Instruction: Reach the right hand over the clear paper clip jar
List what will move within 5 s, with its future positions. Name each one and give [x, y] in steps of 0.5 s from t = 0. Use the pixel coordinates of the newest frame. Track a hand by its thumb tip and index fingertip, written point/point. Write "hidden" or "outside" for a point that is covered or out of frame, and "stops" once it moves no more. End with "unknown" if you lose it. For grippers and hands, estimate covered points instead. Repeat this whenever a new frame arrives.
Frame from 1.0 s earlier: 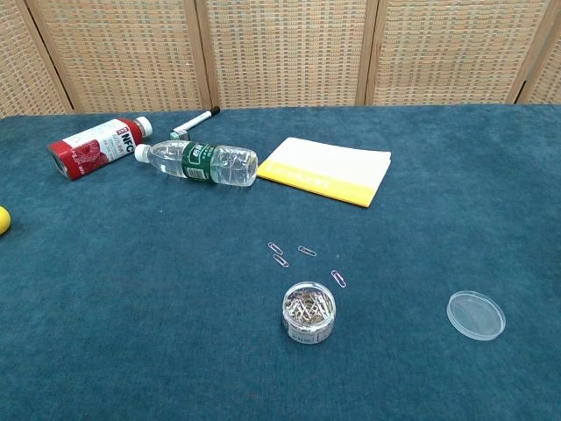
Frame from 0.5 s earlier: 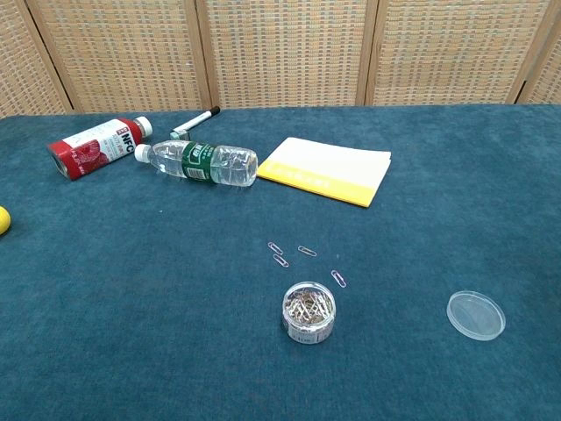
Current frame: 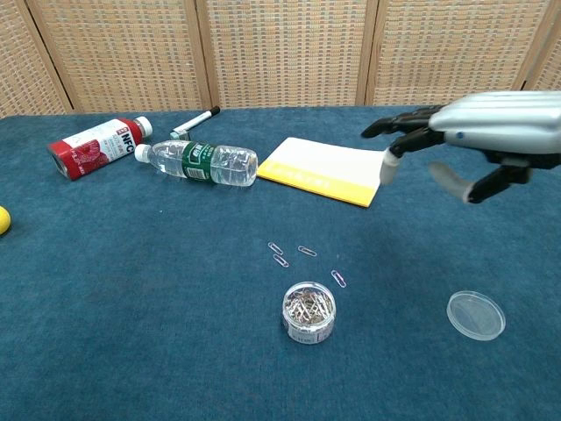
pink paper clip: [338, 278] [338, 278] [338, 278] [341, 278] [415, 246] [415, 246] [415, 246] [415, 246] [415, 246] [415, 246] [422, 248]
right robot hand: [433, 167]/[386, 181] [351, 219]/[325, 243] [346, 254]/[327, 276] [353, 261]/[337, 286] [422, 216]/[410, 238] [432, 218]/[408, 205] [428, 237]/[404, 222] [418, 246]/[398, 233] [421, 250]/[401, 237] [420, 253]/[404, 240] [420, 253]/[418, 247]

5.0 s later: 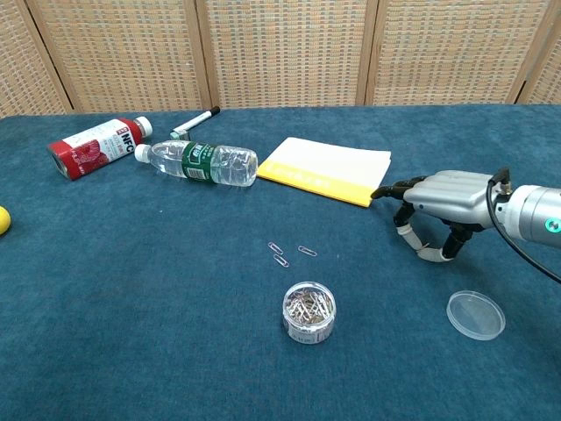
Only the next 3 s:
pink paper clip: [422, 248] [401, 227] [340, 256] [305, 278] [299, 296] [299, 305] [299, 305]
right robot hand: [420, 253]/[418, 247] [397, 232]/[399, 226] [337, 265]/[337, 257] [302, 287]/[302, 280] [296, 299]/[295, 291] [301, 303]/[288, 291] [318, 267]/[305, 252]

